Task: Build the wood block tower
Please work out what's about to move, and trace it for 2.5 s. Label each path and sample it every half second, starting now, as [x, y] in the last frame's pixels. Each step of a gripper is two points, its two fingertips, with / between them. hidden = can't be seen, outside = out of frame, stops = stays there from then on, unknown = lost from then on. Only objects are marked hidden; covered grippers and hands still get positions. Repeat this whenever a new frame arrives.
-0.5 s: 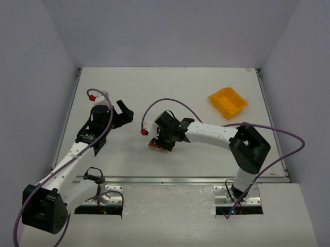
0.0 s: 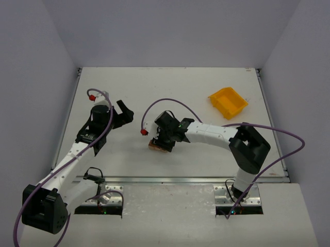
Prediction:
right gripper: [155, 143]/[170, 151] [154, 143]/[170, 152] [153, 140]/[170, 149] [154, 133]/[171, 142] [181, 136]/[194, 142] [203, 142]/[214, 143]

